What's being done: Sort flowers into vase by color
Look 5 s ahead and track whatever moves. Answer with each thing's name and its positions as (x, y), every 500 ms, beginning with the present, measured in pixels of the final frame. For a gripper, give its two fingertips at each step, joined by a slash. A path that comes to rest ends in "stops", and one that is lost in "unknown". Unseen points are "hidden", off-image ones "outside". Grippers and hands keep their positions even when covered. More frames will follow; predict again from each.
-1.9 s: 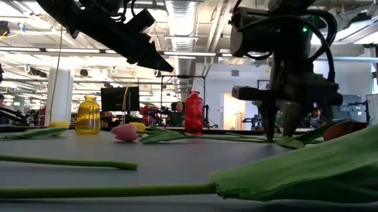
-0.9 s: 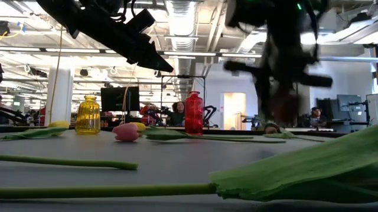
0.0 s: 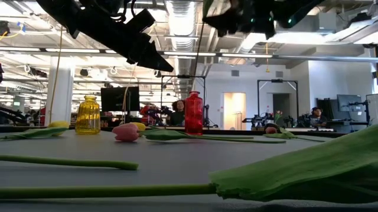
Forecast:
dark red tulip: (202, 28) (202, 32) (202, 37) (202, 41) (202, 44) (202, 52) (204, 68) (206, 81) stops
robot's left gripper: (168, 70)/(173, 71) (168, 70)/(172, 71) (168, 70)/(172, 71) (167, 70)/(172, 72) (167, 71)/(172, 73) (167, 71)/(172, 73) (167, 72)/(171, 73) (165, 76)/(169, 77) stops
robot's right gripper: (203, 21)/(203, 21) (201, 37)/(201, 37) (197, 46)/(197, 46) (199, 34)/(199, 34) (199, 39)/(199, 39) (197, 45)/(197, 46) (203, 54)/(203, 62) (212, 46)/(211, 55) (237, 50)/(237, 59) (262, 64)/(265, 74) (283, 112)/(290, 117)

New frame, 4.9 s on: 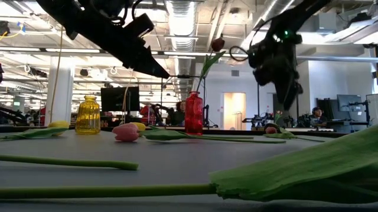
dark red tulip: (289, 135) (289, 135) (289, 135) (281, 126) (269, 108) (254, 57) (236, 14) (215, 19) (202, 31) (202, 35) (203, 37)
robot's right gripper: (281, 104)/(287, 110) (290, 128)/(298, 132) (295, 140)/(302, 142) (295, 140)/(295, 140) (272, 112)/(272, 112) (249, 55)/(250, 55) (236, 9)/(236, 9) (208, 7)/(208, 7) (202, 25)/(203, 25) (203, 29)/(203, 30) (203, 31)/(203, 31)

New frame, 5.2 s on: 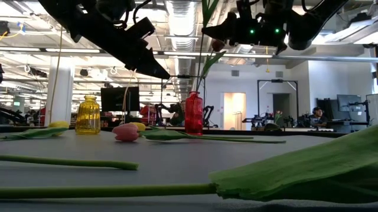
dark red tulip: (203, 37) (197, 53) (197, 57) (197, 60) (195, 70) stops
robot's left gripper: (166, 78)/(170, 78) (166, 78)/(170, 78) (165, 79)/(169, 79) (165, 79)/(169, 79) (165, 79)/(169, 80) (164, 81)/(167, 81) (165, 81)/(165, 78) (155, 74)/(146, 68) (158, 47)/(144, 30) (155, 44)/(140, 25) (161, 51)/(155, 38)
robot's right gripper: (203, 32)/(203, 32) (194, 51)/(194, 51) (194, 52)/(194, 53) (193, 57)/(195, 58) (197, 69)/(200, 72) (229, 68)/(228, 74) (268, 63)/(265, 73) (373, 56)/(348, 73) outside outside outside

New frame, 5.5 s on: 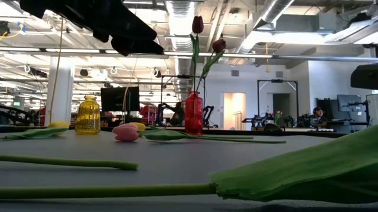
bright red tulip: hidden hidden hidden (232, 26) (207, 29) (202, 35) (199, 31) (183, 17) (150, 8) (157, 10) (170, 24)
robot's left gripper: (163, 50)/(157, 38) (166, 50)/(161, 39) (177, 19)/outside outside outside outside outside outside outside outside (176, 28)/(176, 28)
robot's right gripper: outside outside outside outside outside outside outside outside outside (283, 21)/(276, 27) (267, 48)/(260, 52)

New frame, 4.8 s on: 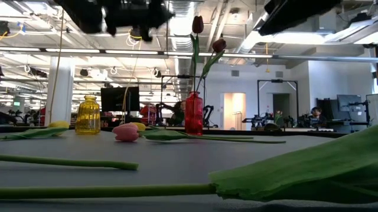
bright red tulip: (168, 13) (174, 41) (180, 57) (186, 57) (189, 56) (188, 55) (188, 55) (189, 57) (198, 55) (201, 54) (201, 54)
robot's left gripper: (176, 16)/(176, 16) (181, 46)/(181, 46) (185, 46)/(185, 46) (193, 49)/(193, 49) (194, 50)/(194, 50) (194, 52)/(194, 52) (193, 50)/(193, 50) (194, 52)/(194, 52) (204, 56)/(204, 56) (207, 55)/(207, 55) (208, 55)/(208, 55)
robot's right gripper: (268, 32)/(261, 37) (264, 58)/(257, 60) (256, 59)/(250, 61) (254, 60)/(249, 62) (256, 59)/(251, 62) (254, 52)/(248, 56) (254, 50)/(248, 55) (253, 48)/(247, 53) stops

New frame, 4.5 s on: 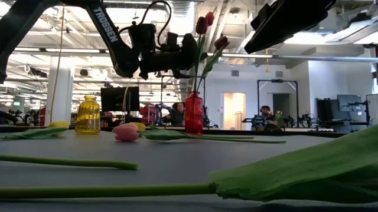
bright red tulip: (201, 54) (201, 54) (201, 59) (201, 76) stops
robot's left gripper: (207, 55)/(207, 55) (208, 55)/(208, 55) (207, 57)/(208, 56) (202, 58)/(201, 52) (192, 65)/(193, 60) (157, 78)/(157, 74) (128, 75)/(120, 68) outside (82, 11)/outside (134, 153)/(98, 156) (128, 164)/(98, 174)
robot's right gripper: (254, 47)/(248, 52) (254, 46)/(248, 51) (254, 46)/(248, 51) (254, 46)/(247, 51) (250, 40)/(244, 46) (237, 45)/(233, 50) (245, 25)/(239, 33) outside outside/(262, 7) outside outside

